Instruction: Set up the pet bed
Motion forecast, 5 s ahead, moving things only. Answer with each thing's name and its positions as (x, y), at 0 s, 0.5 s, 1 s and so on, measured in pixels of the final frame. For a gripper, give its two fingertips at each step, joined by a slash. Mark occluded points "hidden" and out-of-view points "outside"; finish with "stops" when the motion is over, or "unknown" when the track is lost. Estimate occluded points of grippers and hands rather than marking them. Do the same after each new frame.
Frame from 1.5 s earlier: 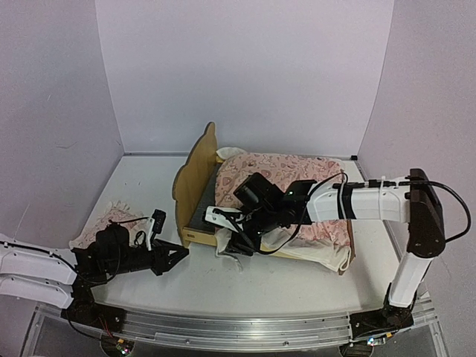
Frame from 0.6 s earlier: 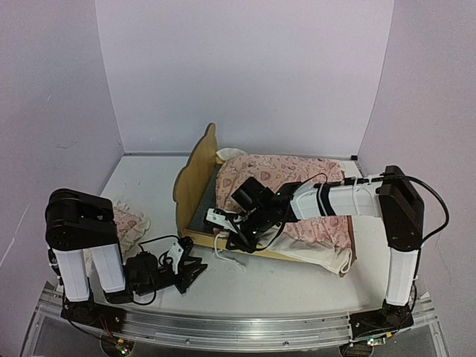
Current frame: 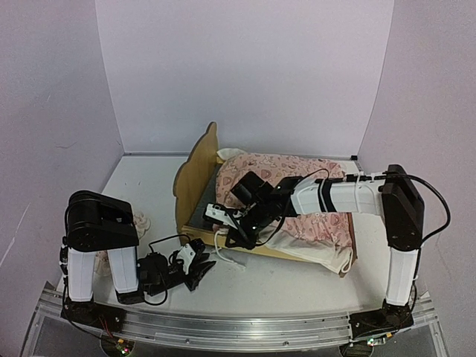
pink patterned mattress with white ties: (283, 206) (284, 205) (284, 205) (284, 204) (283, 204) (281, 204) (280, 205) (280, 205) (280, 205) (279, 205) (274, 204)
robot's left gripper: (209, 256)/(215, 262) (206, 242)/(215, 250) (215, 240)/(223, 248) (212, 247)/(213, 248) (201, 254)/(202, 254) (187, 253)/(188, 253) (174, 247)/(174, 247) (182, 259)/(182, 259) (192, 267)/(192, 267) (191, 263)/(191, 263) (187, 264)/(187, 264)
robot's right gripper: (227, 245)/(228, 243) (227, 242)/(228, 240) (226, 241)/(227, 238) (227, 244)/(228, 241) (227, 246)/(231, 235) (215, 235)/(231, 221) (206, 243)/(221, 233) (200, 206)/(217, 200) (209, 225)/(225, 216) (212, 221)/(213, 220) (197, 205)/(197, 205)

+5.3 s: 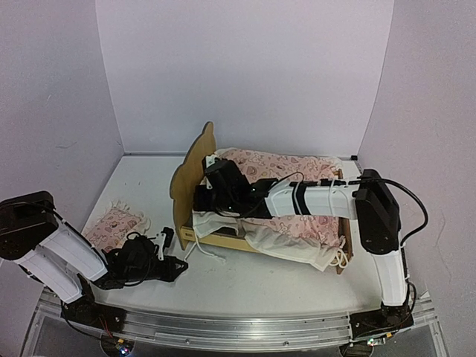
robot's right gripper: (195, 199)/(195, 199) (188, 210)/(204, 204) (226, 240)/(232, 225) (225, 245)/(229, 233) (236, 240)/(243, 225) (199, 255)/(209, 244) (216, 265)/(225, 256) (220, 262)/(220, 262) (186, 237)/(186, 237) (175, 232)/(175, 232) (177, 250)/(188, 243)

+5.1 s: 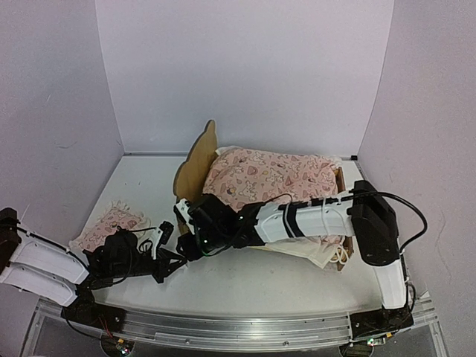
robot's left gripper: (186, 260)/(186, 260) (185, 259)/(186, 259) (185, 256)/(185, 256) (185, 256)/(185, 256) (184, 254)/(185, 255) (184, 257)/(184, 257) (186, 263)/(186, 263) (186, 263)/(186, 263) (186, 262)/(186, 262) (186, 265)/(186, 265) (188, 273)/(188, 273)
robot's right gripper: (178, 250)/(191, 243) (204, 260)/(216, 250) (189, 273)/(200, 262) (177, 262)/(184, 255) (199, 265)/(199, 265) (222, 275)/(223, 274) (213, 278)/(225, 266) (200, 265)/(208, 257) (211, 272)/(216, 266) (215, 265)/(215, 264) (200, 243)/(200, 243)

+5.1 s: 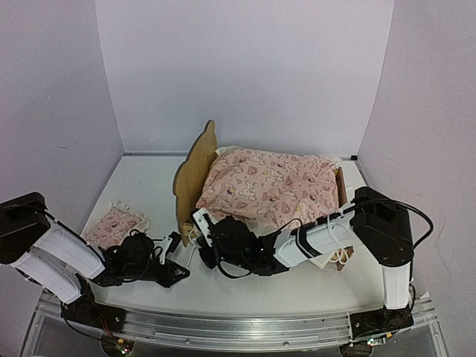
robot's left gripper: (188, 273)/(188, 273) (184, 261)/(193, 265) (184, 245)/(190, 243) (190, 240)/(195, 238) (191, 239)/(195, 238) (193, 233)/(194, 233) (190, 237)/(191, 237) (194, 239)/(194, 239) (193, 242)/(195, 241) (176, 231)/(185, 227) (179, 229)/(183, 219)
robot's right gripper: (199, 241)/(199, 241) (207, 258)/(207, 258) (207, 255)/(207, 255) (207, 254)/(207, 254) (208, 257)/(208, 257) (209, 253)/(209, 253) (197, 233)/(197, 233) (193, 233)/(193, 233) (189, 236)/(190, 236) stops

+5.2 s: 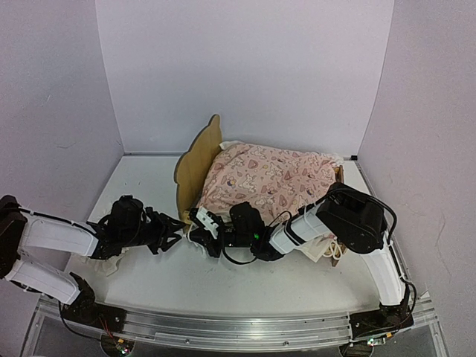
robot's left gripper: (180, 235)/(184, 224) (184, 237)/(186, 231) (187, 230)/(187, 230) (187, 231)/(188, 230) (187, 230)/(187, 229) (184, 226)/(184, 226) (188, 182)/(189, 182) (200, 163)/(201, 163) (191, 159)/(209, 161) (160, 179)/(178, 176) (172, 195)/(188, 192)
robot's right gripper: (189, 236)/(189, 235) (189, 235)/(189, 234) (195, 242)/(205, 234) (193, 249)/(205, 242) (195, 250)/(202, 246) (195, 248)/(195, 247) (193, 246)/(193, 246) (186, 249)/(186, 249) (210, 244)/(216, 240) (272, 196)/(297, 183) (322, 195)/(349, 191)

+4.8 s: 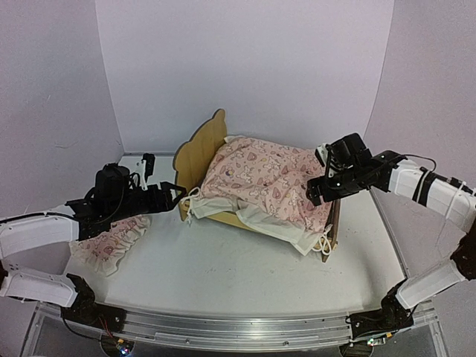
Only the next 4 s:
robot's left gripper: (168, 194)/(185, 191) (179, 201)/(196, 198) (180, 193)/(195, 191) (180, 196)/(194, 196) (181, 199)/(187, 197) (176, 199)/(183, 188) (185, 196)/(187, 190) (169, 198)/(169, 198) (147, 210)/(151, 206)
robot's right gripper: (308, 195)/(335, 188) (331, 196)/(350, 195) (332, 210)/(346, 209) (331, 207)/(346, 205) (331, 205)/(345, 203) (330, 203)/(344, 201) (330, 200)/(344, 199) (309, 202)/(321, 198) (249, 212)/(256, 204)

